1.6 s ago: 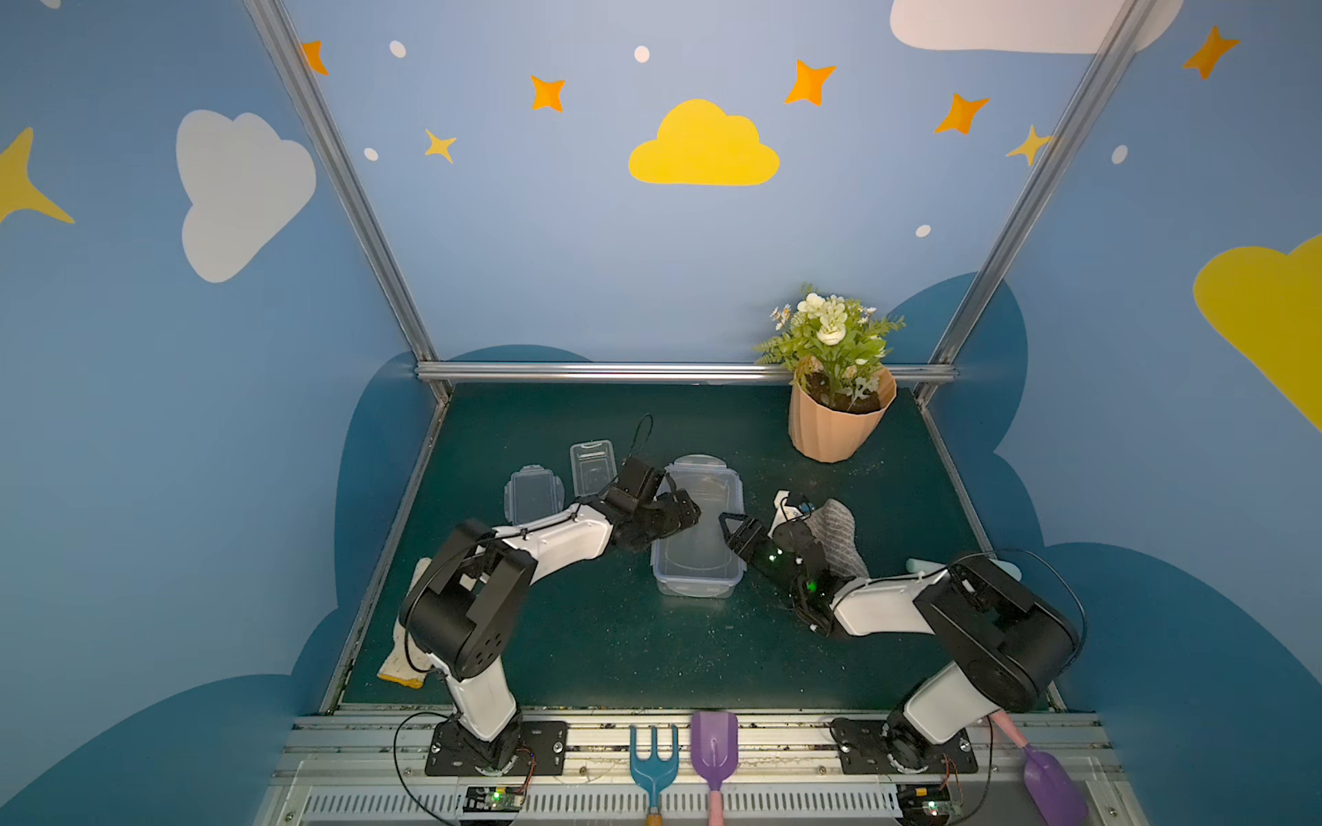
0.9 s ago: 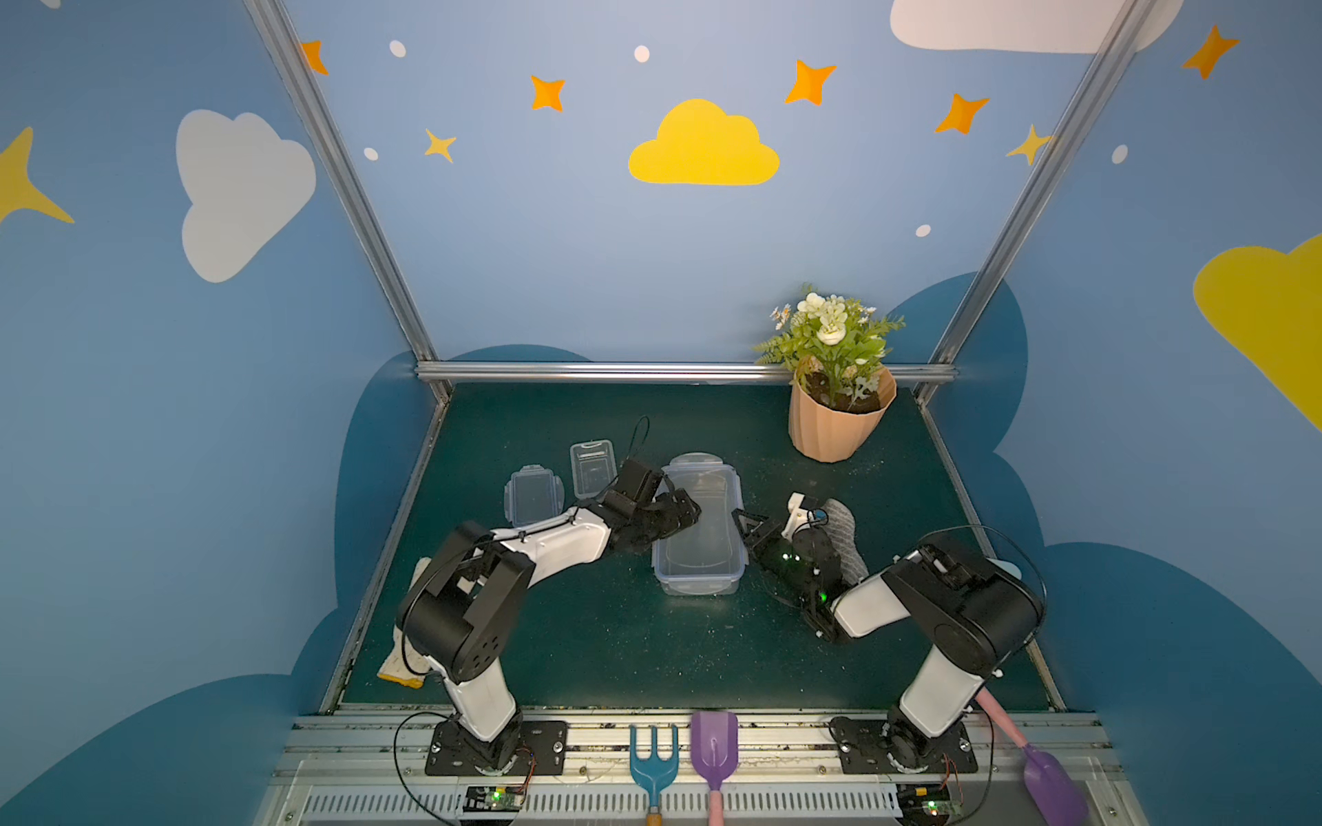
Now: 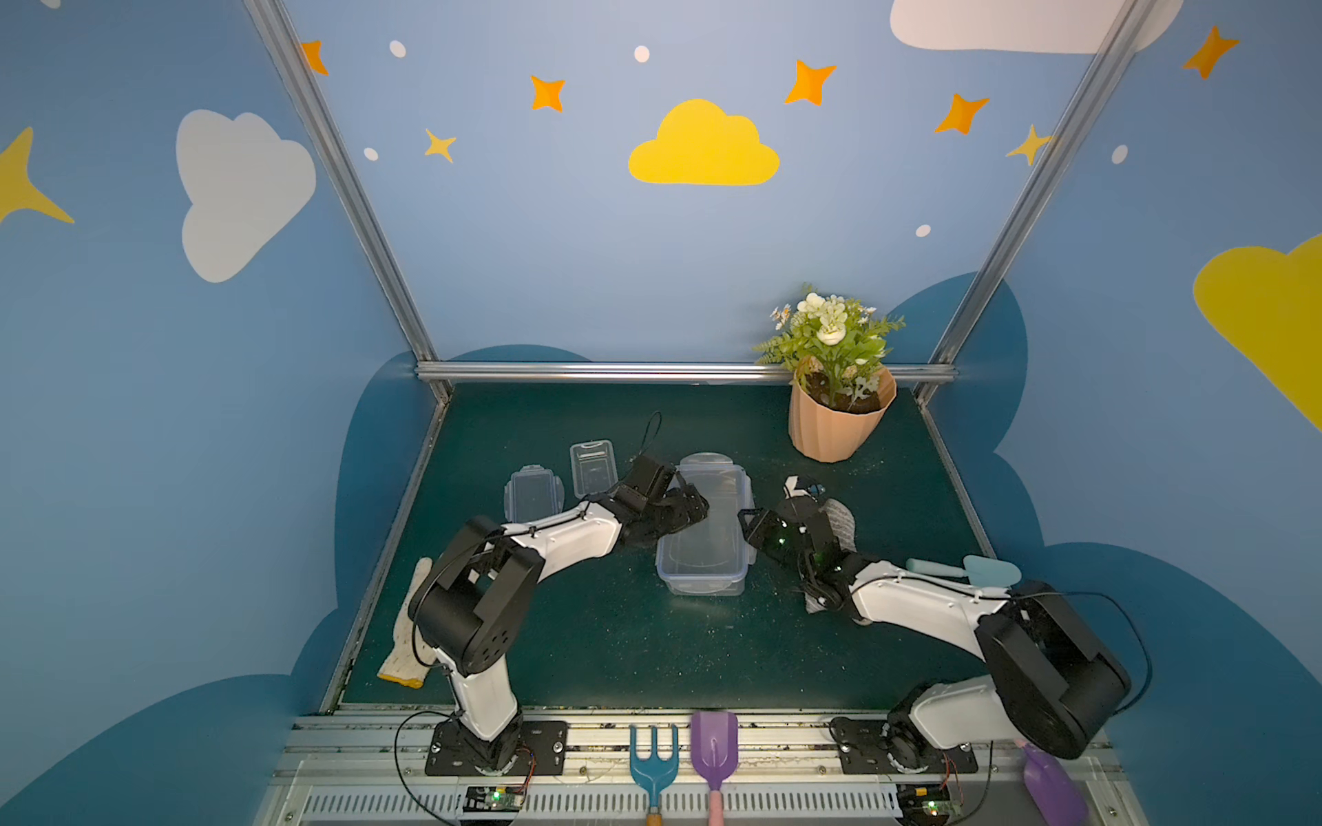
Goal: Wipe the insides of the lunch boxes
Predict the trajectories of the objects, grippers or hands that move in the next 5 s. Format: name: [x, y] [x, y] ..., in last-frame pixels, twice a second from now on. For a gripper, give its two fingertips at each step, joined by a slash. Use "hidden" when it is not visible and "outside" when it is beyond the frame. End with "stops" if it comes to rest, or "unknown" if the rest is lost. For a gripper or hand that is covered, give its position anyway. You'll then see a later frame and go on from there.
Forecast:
robot's left gripper: [670, 523]/[708, 509] [666, 524]/[705, 509] [654, 530]/[698, 516] [628, 528]/[663, 506] [645, 531]/[666, 507] [652, 524]/[662, 505] [661, 514]/[667, 504] [668, 506]/[672, 499] [671, 503]/[675, 497] stops

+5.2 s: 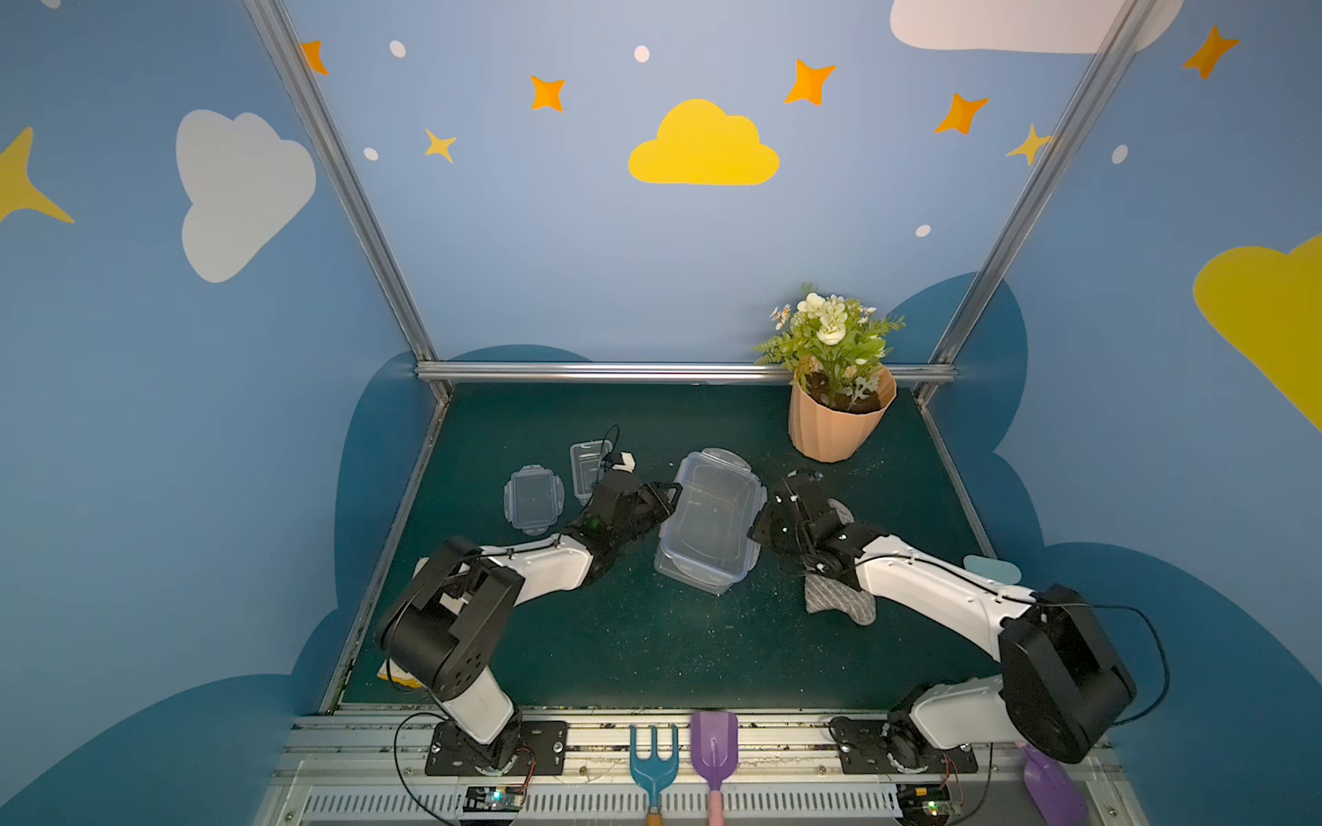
robot's left gripper: [672, 496]/[680, 491] [667, 496]/[676, 491] [667, 496]/[677, 492] [668, 497]/[679, 494] [645, 538]/[645, 538] [619, 533]/[649, 523] [652, 535]/[678, 509] [671, 518]/[677, 511] [671, 516]/[671, 515] [681, 503]/[681, 503] [724, 469]/[724, 469]
robot's right gripper: [755, 525]/[755, 525] [755, 518]/[755, 518] [757, 515]/[757, 515] [760, 513]/[760, 513] [757, 528]/[757, 528] [750, 533]/[750, 533] [750, 533]/[750, 533] [754, 534]/[754, 534] [757, 534]/[757, 534] [746, 536]/[777, 549] [787, 518]/[824, 536]

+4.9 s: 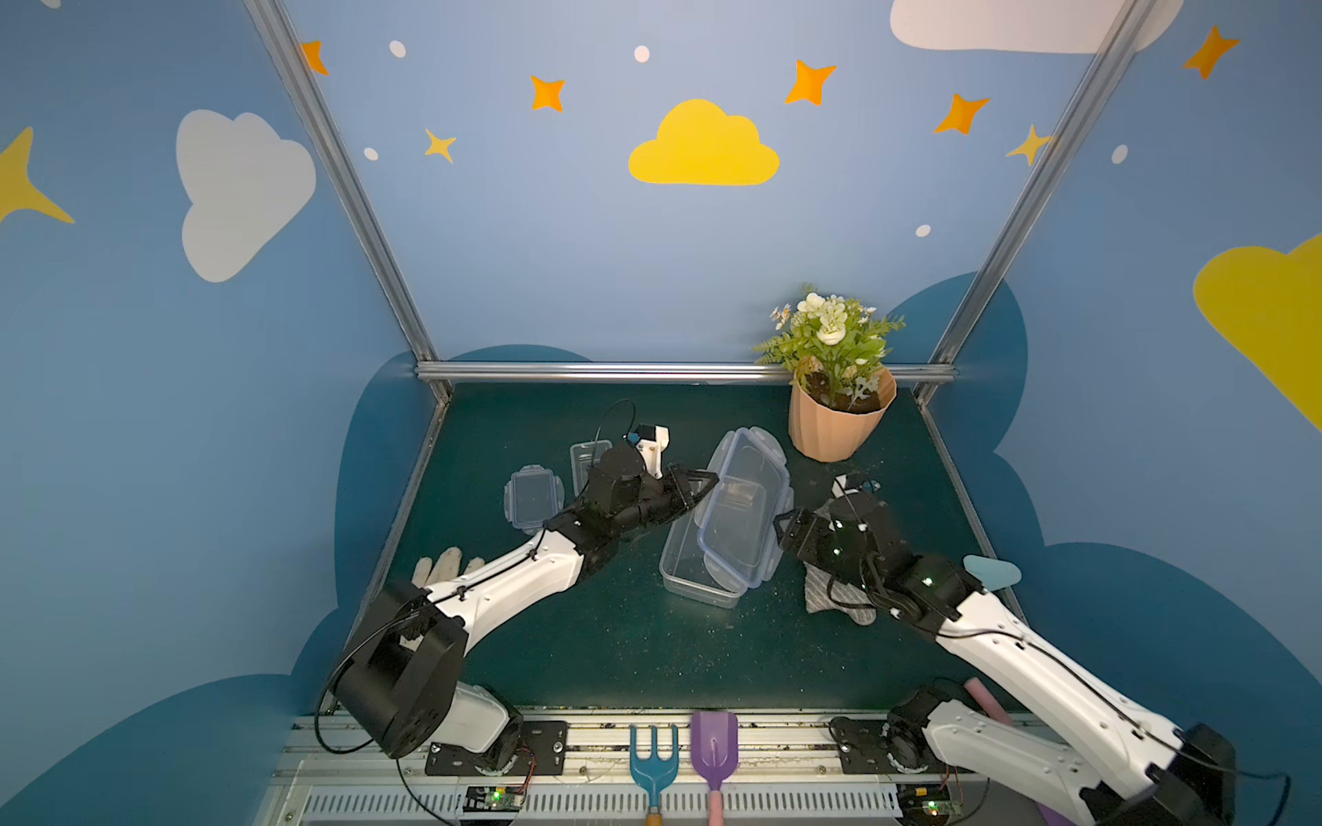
large clear lunch box: [713, 537] [713, 537] [713, 537] [713, 537] [713, 537] [713, 537] [713, 537] [717, 538] [726, 540] [734, 543] [746, 548]
large translucent blue lid: [744, 510] [652, 510] [541, 596] [534, 623] [547, 633] stops
grey striped cloth: [834, 562] [834, 562] [834, 562] [834, 562] [834, 562] [834, 562] [829, 556] [807, 547] [766, 532] [724, 518] [721, 506]
robot's left gripper: [717, 474]/[717, 474] [670, 449]/[671, 449] [527, 568]/[527, 568] [556, 578]/[557, 578] [571, 601]/[603, 604] [585, 545]/[640, 537] [637, 512]/[679, 502] [669, 524]/[688, 521] [700, 539]/[701, 539] [695, 538]/[696, 538] [713, 547]/[714, 547]
robot's right gripper: [779, 519]/[816, 536] [820, 524]/[857, 543] [794, 526]/[833, 541] [799, 524]/[837, 540] [800, 528]/[838, 544] [820, 544]/[865, 568] [820, 570]/[846, 582] [826, 537]/[826, 537] [731, 504]/[731, 504] [723, 532]/[723, 532] [707, 508]/[707, 508]

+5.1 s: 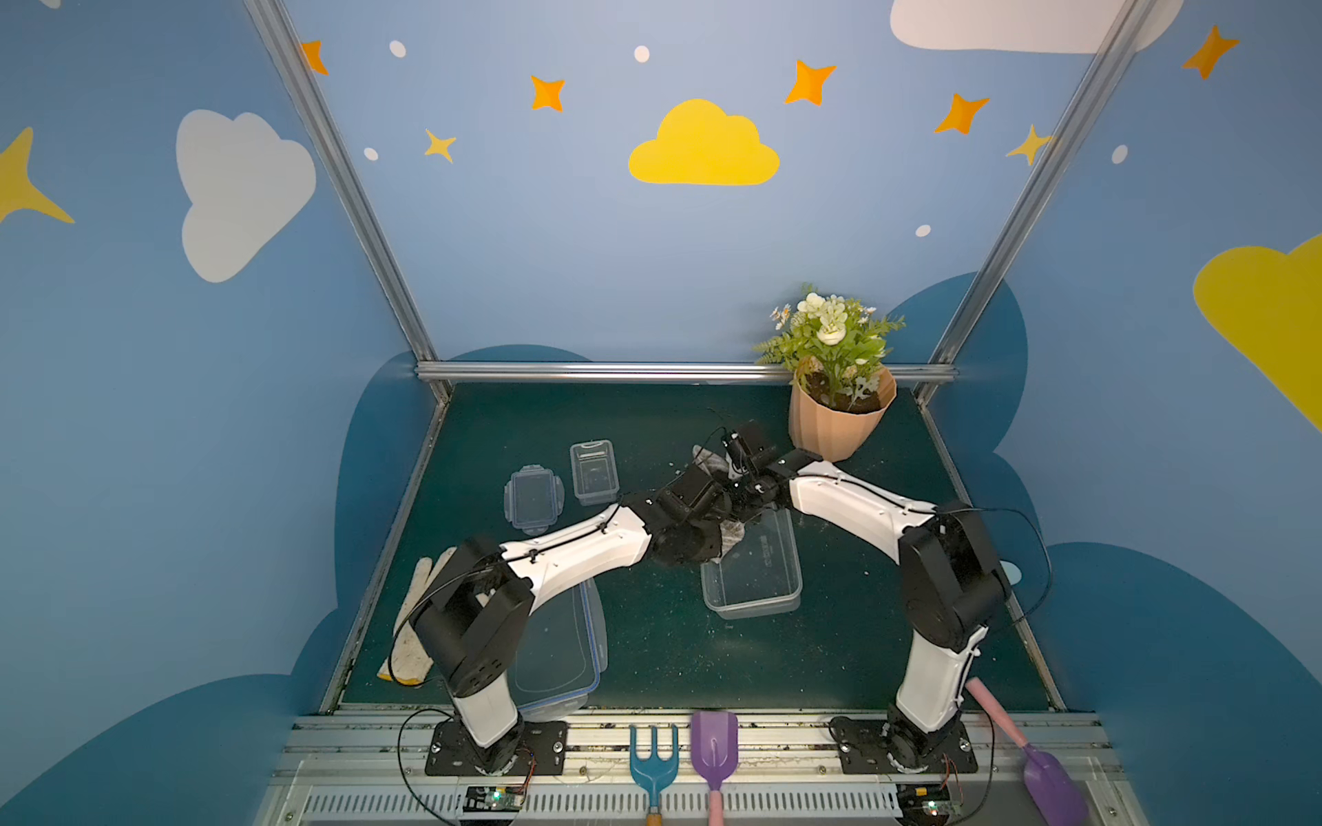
large clear lunch box: [748, 549] [723, 510] [728, 501] [745, 532] [734, 530] [734, 502] [743, 503] [768, 533] [758, 522] [737, 503] [748, 521]
grey striped cloth: [721, 504] [713, 520] [731, 519] [757, 517] [728, 526] [722, 517] [737, 516] [772, 527] [739, 517] [727, 525] [750, 525]
robot's left gripper: [711, 545]/[712, 545] [682, 503]/[683, 503] [679, 497]/[679, 497] [703, 538]/[704, 538] [694, 533]/[695, 533] [690, 506]/[691, 506] [702, 498]/[703, 498] [730, 539]/[731, 539] [719, 538]/[720, 538] [696, 504]/[697, 504] [703, 537]/[704, 537]
robot's right gripper: [707, 510]/[707, 510] [689, 541]/[689, 541] [737, 551]/[737, 551] [761, 490]/[761, 490] [724, 502]/[725, 502] [693, 527]/[693, 527] [741, 545]/[741, 545] [770, 506]/[770, 506] [717, 502]/[717, 502] [710, 551]/[710, 551] [777, 528]/[777, 528]

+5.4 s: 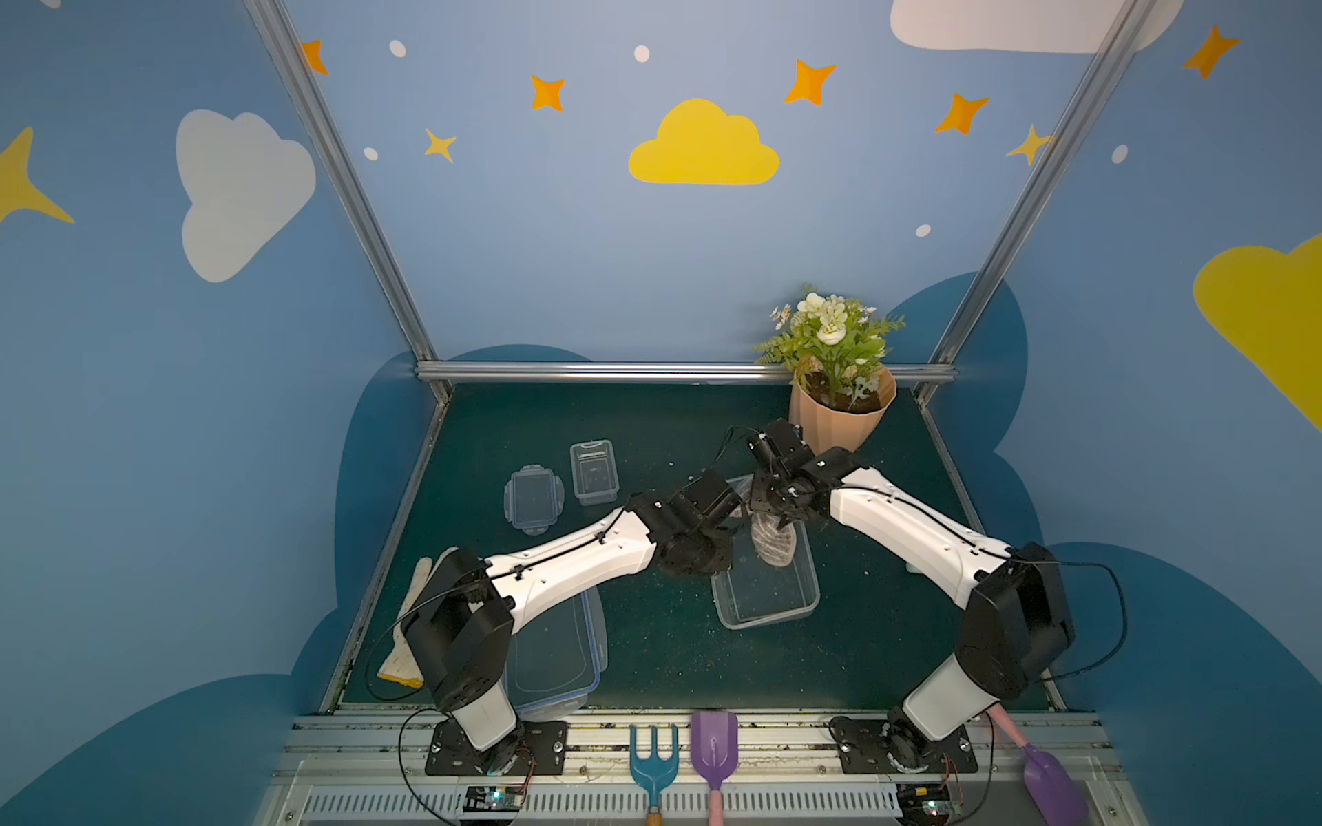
large clear lunch box: [760, 551] [738, 553] [723, 536] [709, 529] stops
grey striped cloth: [770, 518] [736, 525] [747, 501] [809, 510] [822, 542] stops
robot's left gripper: [721, 560]/[722, 560] [703, 561]/[703, 561] [682, 529]/[683, 529] [669, 526]/[669, 526] [641, 518]/[685, 522] [591, 450]/[646, 450] [462, 512]/[517, 496] [477, 526]/[526, 512] [489, 503]/[538, 493] stops
robot's right gripper: [771, 496]/[771, 496] [722, 497]/[722, 497] [746, 492]/[746, 492] [818, 493]/[818, 493] [805, 517]/[839, 539] [837, 493]/[880, 510] [854, 506]/[899, 514] [836, 506]/[881, 507] stops

